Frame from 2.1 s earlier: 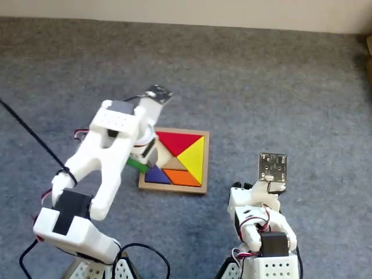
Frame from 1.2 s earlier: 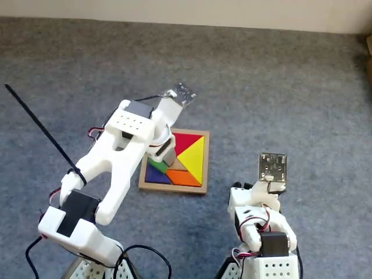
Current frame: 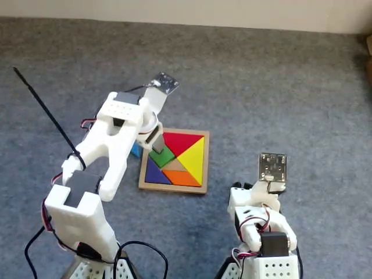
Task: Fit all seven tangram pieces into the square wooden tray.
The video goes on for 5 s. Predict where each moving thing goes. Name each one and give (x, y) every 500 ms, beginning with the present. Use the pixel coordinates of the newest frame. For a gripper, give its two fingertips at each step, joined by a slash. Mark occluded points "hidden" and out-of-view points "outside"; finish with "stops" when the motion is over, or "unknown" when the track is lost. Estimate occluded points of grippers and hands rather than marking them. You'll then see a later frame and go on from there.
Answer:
small blue triangle piece: (133, 148) (133, 148) (133, 148) (132, 148) (131, 147) (125, 141) (126, 139) stops
left gripper: (152, 148)/(159, 153) (141, 134)/(149, 139) (126, 144)/(146, 143) (114, 152)/(142, 147) (116, 151)/(141, 147) (116, 140)/(134, 142) (109, 145)/(140, 139) (110, 142)/(140, 135) (112, 141)/(140, 135) (116, 139)/(137, 138) (119, 139)/(137, 141)

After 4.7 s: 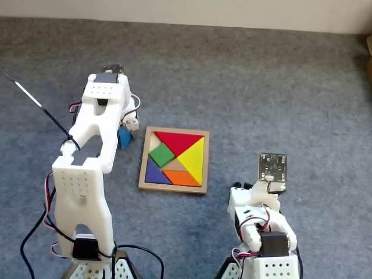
small blue triangle piece: (124, 137) (126, 137) (144, 139) (151, 139) (159, 139) (163, 138) stops
left gripper: (118, 138)/(135, 139) (119, 139)/(138, 142) (138, 138)/(156, 146) (141, 138)/(163, 145) (144, 137)/(169, 144) (145, 135)/(167, 141) (145, 134)/(157, 139) (144, 138)/(155, 141) (143, 136)/(154, 138) (141, 134)/(151, 136) (135, 132)/(143, 133)

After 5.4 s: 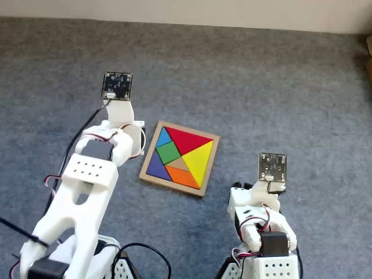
left gripper: (132, 130)/(140, 131) (128, 126)/(135, 127) (123, 124)/(128, 123) (123, 131)/(127, 131) (122, 139)/(126, 138) (122, 141)/(126, 141) (119, 156)/(124, 156) (119, 185)/(123, 186) (119, 201)/(123, 202) stops
right gripper: (238, 183)/(246, 184) (238, 183)/(246, 184) (238, 183)/(246, 184) (238, 183)/(246, 184) (238, 183)/(246, 184) (238, 183)/(246, 184) (238, 183)/(246, 184) (238, 183)/(246, 184) (238, 186)/(246, 186) (238, 197)/(246, 198) (238, 197)/(246, 198)

